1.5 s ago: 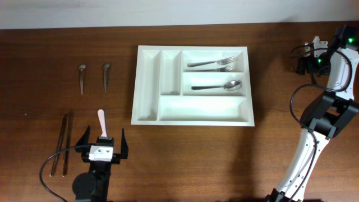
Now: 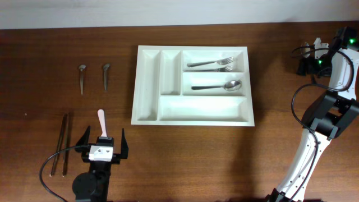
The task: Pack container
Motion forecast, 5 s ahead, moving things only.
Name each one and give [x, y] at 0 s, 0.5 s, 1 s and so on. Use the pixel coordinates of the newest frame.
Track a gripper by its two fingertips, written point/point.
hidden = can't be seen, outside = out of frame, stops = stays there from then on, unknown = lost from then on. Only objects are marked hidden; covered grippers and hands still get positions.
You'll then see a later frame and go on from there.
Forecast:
large steel spoon: [310, 66] [310, 66] [310, 66] [311, 66] [315, 60] [313, 48] [291, 39] [272, 43] [248, 50] [231, 58] [225, 67]
robot's right gripper: [300, 73]/[319, 74] [306, 70]/[316, 70] [311, 69]/[311, 69] [311, 69]/[312, 69] [315, 69]/[315, 69] [310, 52]/[310, 52] [279, 42]/[280, 42] [257, 48]/[257, 48] [234, 51]/[234, 51] [222, 55]/[222, 55] [217, 71]/[217, 71]

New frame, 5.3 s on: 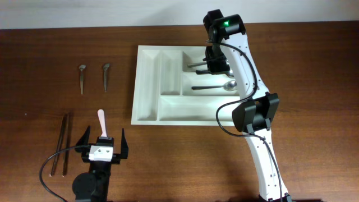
large steel spoon: [220, 72] [216, 79] [212, 83] [210, 77] [210, 74] stops
large steel spoon: [217, 86] [217, 86] [217, 87] [217, 82] [217, 79] stops
robot's left gripper: [90, 127]/[122, 129] [90, 127]/[122, 129] [90, 127]/[122, 129] [90, 127]/[122, 129] [90, 127]/[122, 129] [90, 127]/[122, 129] [90, 127]/[122, 129] [90, 127]/[122, 129] [90, 127]/[122, 129] [86, 129]/[118, 129] [25, 149]/[65, 141]
robot's right gripper: [213, 72]/[213, 72] [209, 79]/[209, 79] [208, 76]/[211, 86] [218, 56]/[229, 76] [250, 28]/[268, 47] [292, 44]/[321, 48] [336, 44]/outside [334, 74]/outside stops

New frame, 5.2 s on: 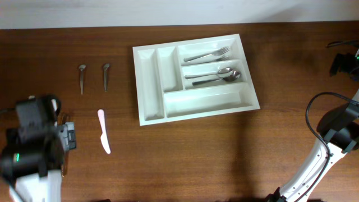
robot's left gripper: [23, 139]/[62, 135] [47, 128]/[80, 127] [47, 132]/[77, 126] [39, 136]/[68, 129] [45, 135]/[73, 132] [48, 135]/[75, 133] [50, 133]/[77, 131] [50, 134]/[77, 131] [54, 137]/[79, 135] [54, 137]/[79, 134] [61, 134]/[71, 134]

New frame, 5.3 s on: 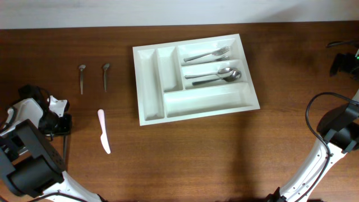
metal tongs: [65, 144] [68, 112] [117, 67] [182, 71] [200, 82] [202, 90] [202, 96] [202, 101] [202, 104] stops
robot's left gripper: [65, 134]/[68, 134] [59, 99]/[63, 98] [125, 51]/[128, 52] [192, 64]/[194, 67] [211, 79]/[212, 83] [208, 81]/[210, 86] [205, 86]/[208, 92] [204, 86]/[208, 95] [206, 75]/[213, 93] [144, 45]/[167, 58] [86, 57]/[113, 56]

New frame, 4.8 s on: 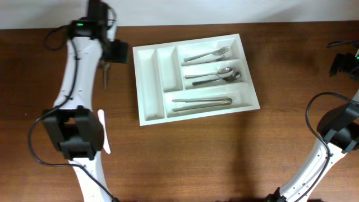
small steel spoon: [106, 77] [106, 77] [106, 77] [106, 77] [106, 77] [106, 77] [106, 77] [106, 77] [106, 77] [107, 76] [103, 56]
robot's left gripper: [97, 55]/[124, 58] [82, 70]/[108, 68] [87, 73]/[111, 72] [89, 75]/[113, 74] [90, 77]/[114, 75] [90, 77]/[114, 76] [93, 77]/[117, 77] [94, 79]/[118, 80] [102, 80]/[114, 80] [108, 78]/[109, 78] [104, 56]/[105, 56]

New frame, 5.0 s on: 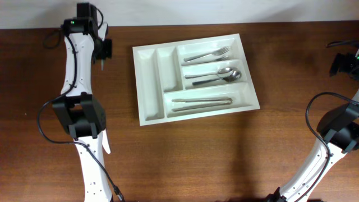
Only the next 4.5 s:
small steel spoon: [103, 56] [120, 57] [135, 63] [147, 69] [150, 72] [152, 75] [151, 79] stops
robot's left gripper: [104, 56]/[105, 56] [136, 65]/[137, 65] [141, 69]/[142, 68] [150, 71]/[152, 71] [152, 74]/[154, 73] [153, 78]/[154, 77] [148, 76]/[156, 75] [118, 49]/[130, 47] [68, 57]/[84, 54] [68, 74]/[86, 72]

